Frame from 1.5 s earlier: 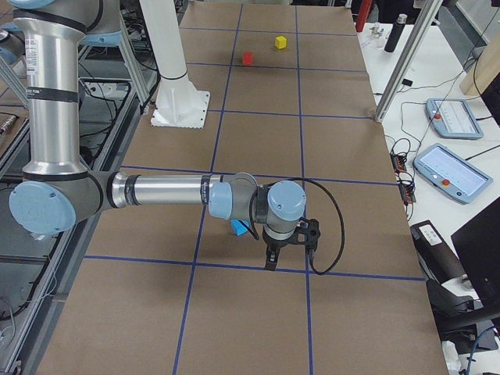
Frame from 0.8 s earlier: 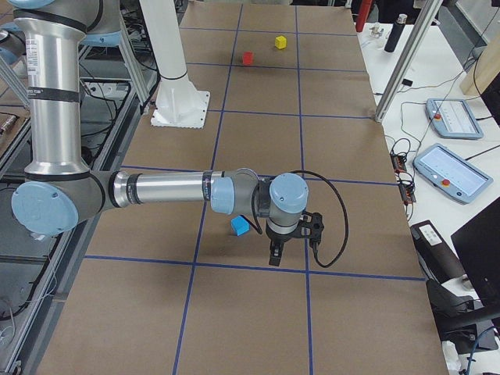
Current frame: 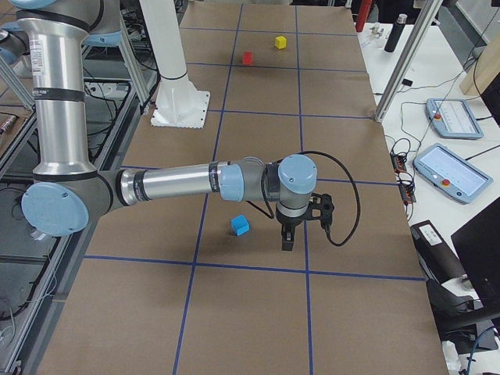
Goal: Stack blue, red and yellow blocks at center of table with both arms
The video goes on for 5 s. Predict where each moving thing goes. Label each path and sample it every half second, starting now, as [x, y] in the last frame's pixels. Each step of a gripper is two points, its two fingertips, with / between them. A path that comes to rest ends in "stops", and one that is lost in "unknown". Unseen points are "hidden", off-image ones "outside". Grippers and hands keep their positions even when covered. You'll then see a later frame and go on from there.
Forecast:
blue block: [240, 226] [240, 226] [240, 226] [240, 226] [239, 226] [239, 226] [241, 221] [264, 180] [286, 139] [297, 113] [292, 110]
robot's right gripper: [286, 217]/[286, 245] [256, 217]/[262, 242] [239, 214]/[248, 235] [234, 209]/[244, 229] [232, 216]/[242, 235] [233, 217]/[242, 235] [237, 219]/[243, 230] [253, 198]/[258, 209] [293, 139]/[297, 149] [296, 103]/[297, 111] [288, 104]/[289, 111]

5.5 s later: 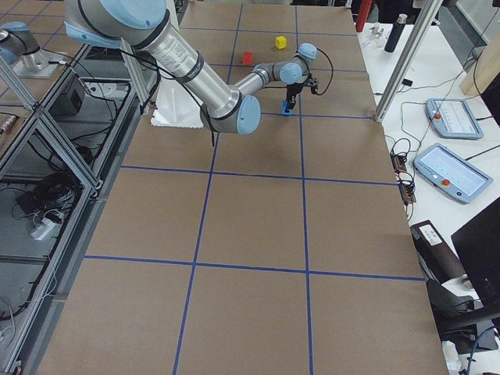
robot's left gripper: outside outside outside outside/[289, 6] [273, 26]/[273, 33] [262, 40]/[261, 47] [257, 47]/[256, 55] [254, 50]/[252, 59] [253, 54]/[250, 61] stops
robot's right gripper: [286, 105]/[286, 112] [283, 109]/[284, 115] [285, 103]/[285, 115] [300, 101]/[300, 114] [316, 122]/[318, 138] [320, 157]/[326, 175] [317, 173]/[323, 192] stops

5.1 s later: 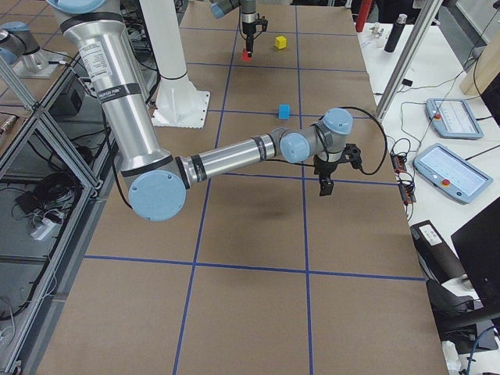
red block: [247, 55] [259, 63] [272, 73] [284, 94] [285, 98] [286, 101] stops
robot's left gripper: [251, 54]/[250, 58] [263, 57]/[263, 62] [276, 71]/[276, 77] [288, 92]/[288, 98] [289, 96]/[290, 103] [291, 99]/[291, 105] [290, 99]/[290, 106] [290, 99]/[290, 106] [290, 100]/[290, 106] [290, 97]/[291, 107] [294, 86]/[295, 96]
robot's right gripper: [316, 175]/[322, 195] [310, 180]/[315, 200] [301, 192]/[304, 214] [299, 206]/[302, 230] [294, 210]/[296, 235] stops

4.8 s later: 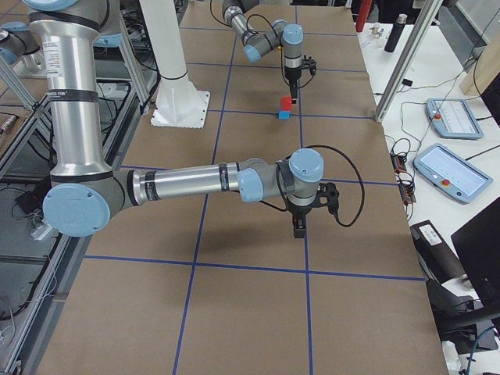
yellow block: [280, 42] [280, 42] [280, 42] [280, 42] [280, 42] [280, 42] [280, 42] [280, 42] [283, 40] [287, 45] [287, 63]
robot's left gripper: [292, 93]/[294, 103] [290, 60]/[289, 69] [284, 34]/[282, 43] [279, 23]/[280, 31] [279, 29]/[284, 35] [280, 33]/[285, 39] [279, 37]/[283, 45] [279, 39]/[282, 46] [280, 40]/[282, 45] [292, 40]/[293, 45] [288, 62]/[289, 69]

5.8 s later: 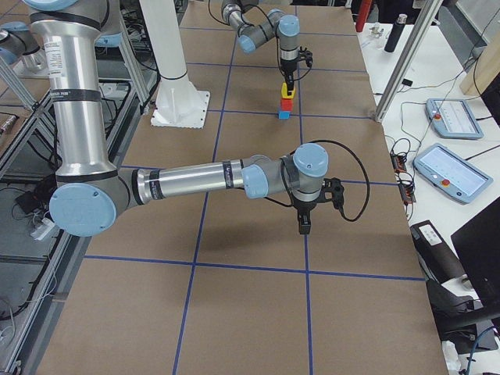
robot's left gripper: [288, 89]/[289, 96] [288, 94]/[290, 100] [288, 94]/[289, 101] [287, 94]/[289, 100] [287, 93]/[289, 100] [287, 88]/[289, 100] [288, 72]/[290, 83] [283, 30]/[283, 39] outside/[287, 5] outside outside
robot's right gripper: [300, 205]/[302, 230] [299, 206]/[302, 230] [299, 205]/[302, 230] [300, 204]/[303, 229] [300, 204]/[303, 229] [300, 204]/[303, 229] [299, 207]/[302, 231] [297, 218]/[298, 243] [297, 224]/[298, 250] [294, 229]/[294, 256] [287, 237]/[287, 264]

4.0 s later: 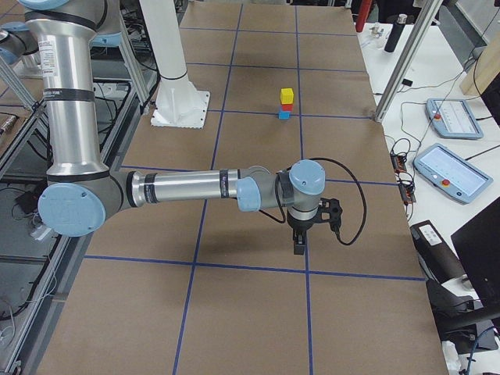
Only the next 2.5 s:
robot's right gripper: [297, 225]/[298, 250] [293, 230]/[293, 256] [286, 238]/[287, 265] [280, 240]/[279, 268] stops

